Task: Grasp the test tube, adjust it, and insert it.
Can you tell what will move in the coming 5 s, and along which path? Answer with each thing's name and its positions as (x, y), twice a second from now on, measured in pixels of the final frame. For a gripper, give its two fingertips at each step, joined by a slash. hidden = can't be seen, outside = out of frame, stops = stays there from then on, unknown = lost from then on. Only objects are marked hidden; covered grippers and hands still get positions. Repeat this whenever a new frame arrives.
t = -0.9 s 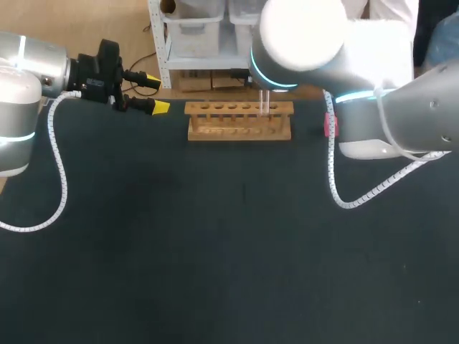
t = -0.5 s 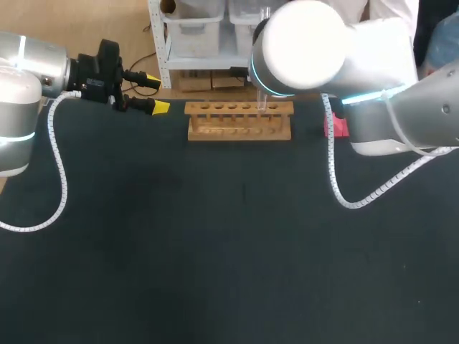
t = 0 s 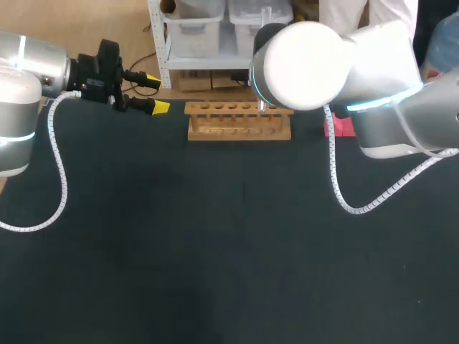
clear glass test tube: (265, 60) (265, 56) (262, 57) (258, 59) (261, 59) (263, 59) (263, 63) (264, 68) (263, 73) (261, 78) (258, 82)
robot's right gripper: (259, 79)/(268, 79) (260, 75)/(270, 75) (248, 75)/(257, 76) (254, 72)/(263, 73) (264, 68)/(273, 69) (259, 69)/(268, 70) (259, 73)/(268, 74) (259, 78)/(268, 79) (258, 84)/(267, 85) (256, 91)/(265, 92) (255, 92)/(264, 94)

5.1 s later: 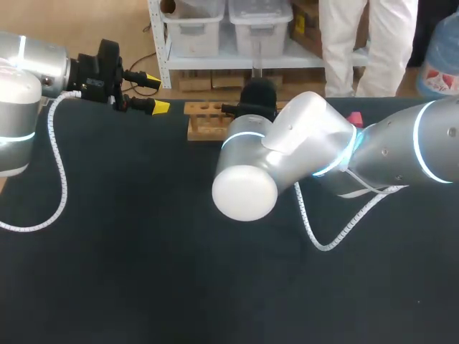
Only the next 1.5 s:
clear glass test tube: (257, 83) (256, 90) (259, 93) (260, 94)

